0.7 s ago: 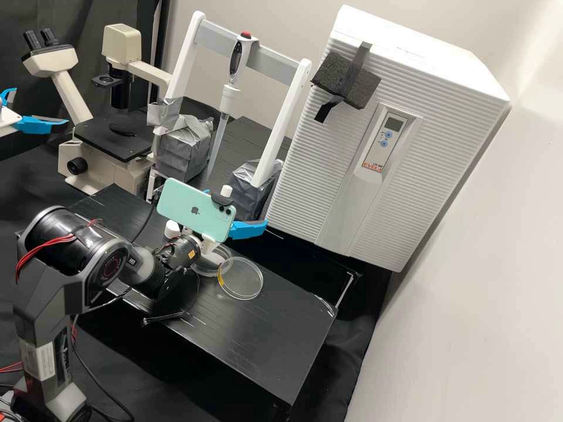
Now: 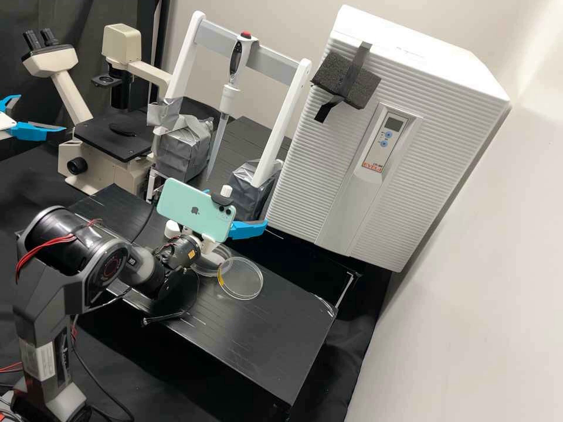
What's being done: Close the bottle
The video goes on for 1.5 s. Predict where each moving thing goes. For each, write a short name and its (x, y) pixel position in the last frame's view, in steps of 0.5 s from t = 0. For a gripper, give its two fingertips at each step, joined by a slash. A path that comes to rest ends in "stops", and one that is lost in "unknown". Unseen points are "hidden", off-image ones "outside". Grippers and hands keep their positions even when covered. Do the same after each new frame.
robot's left gripper: (65, 134)/(14, 103) (50, 168)/(29, 132) (43, 192)/(35, 148) (41, 196)/(37, 153)

